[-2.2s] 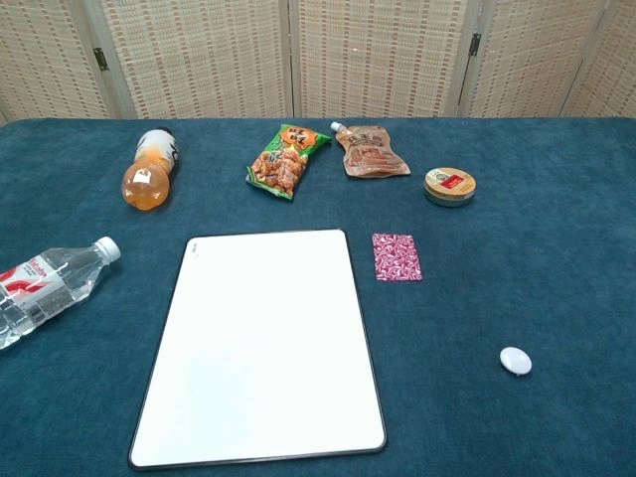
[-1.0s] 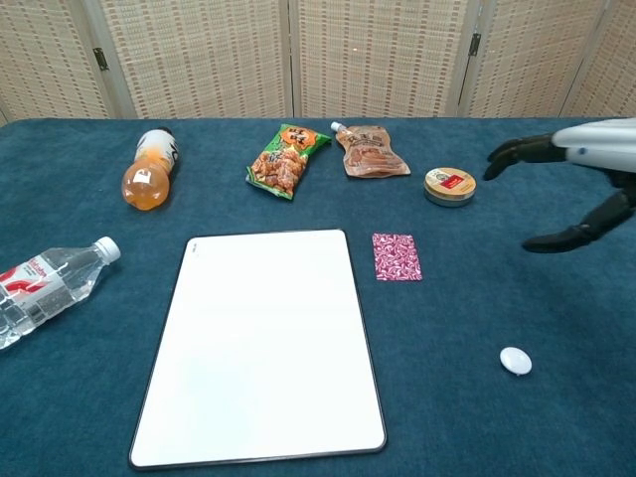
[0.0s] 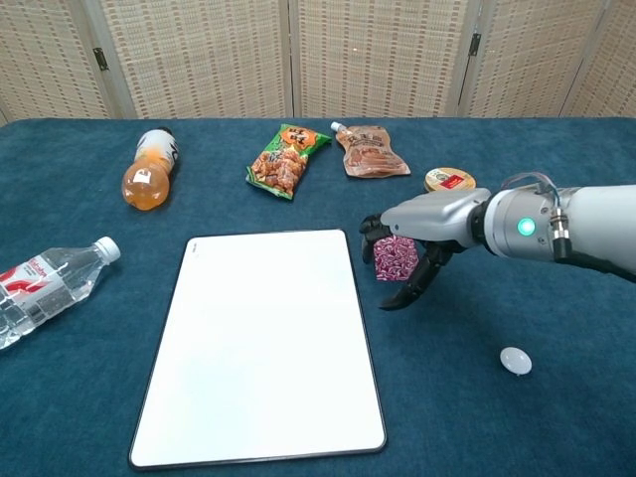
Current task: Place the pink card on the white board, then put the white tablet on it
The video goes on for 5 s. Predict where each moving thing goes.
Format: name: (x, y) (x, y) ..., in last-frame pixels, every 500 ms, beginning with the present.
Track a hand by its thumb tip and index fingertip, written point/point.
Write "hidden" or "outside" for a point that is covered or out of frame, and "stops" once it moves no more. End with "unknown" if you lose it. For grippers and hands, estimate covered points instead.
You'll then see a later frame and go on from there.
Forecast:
pink patterned card: (396, 256) (399, 256) (430, 249) (436, 247) (436, 247) (436, 247) (437, 247) (438, 244) (419, 239) (338, 254) (287, 271)
silver and black robot hand: (383, 306)/(367, 260) (391, 311)/(376, 267) (438, 301)/(422, 257) (465, 261)/(428, 202) (470, 256)/(419, 201) (470, 261)/(409, 217) (461, 266)/(404, 225) (461, 265)/(411, 231) (439, 260)/(391, 228) (365, 275)/(308, 239) (343, 281)/(272, 234)

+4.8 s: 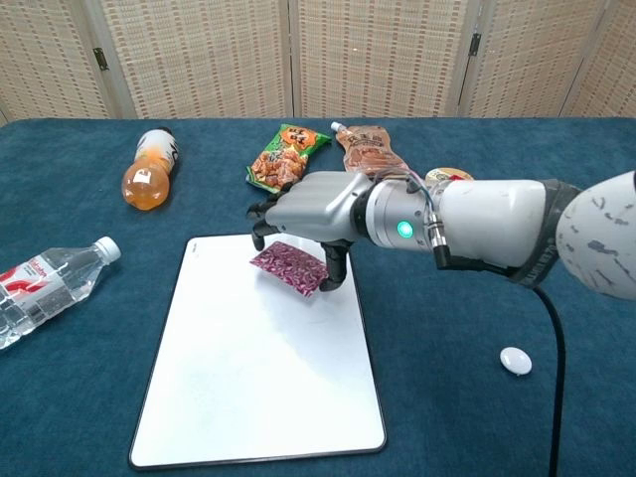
round white tablet: (516, 361) (516, 361) (516, 361) (516, 361) (516, 361) (516, 361) (514, 360) (502, 350) (397, 291) (314, 267) (291, 271)
silver and black robot hand: (323, 287)/(259, 247) (374, 271)/(291, 215) (541, 304)/(451, 245) (595, 366)/(509, 311) (555, 378)/(480, 332) (537, 375)/(486, 344) (530, 371)/(496, 350) (517, 362)/(487, 342) (411, 300)/(384, 284) (326, 275)/(302, 259) (303, 270)/(257, 240)

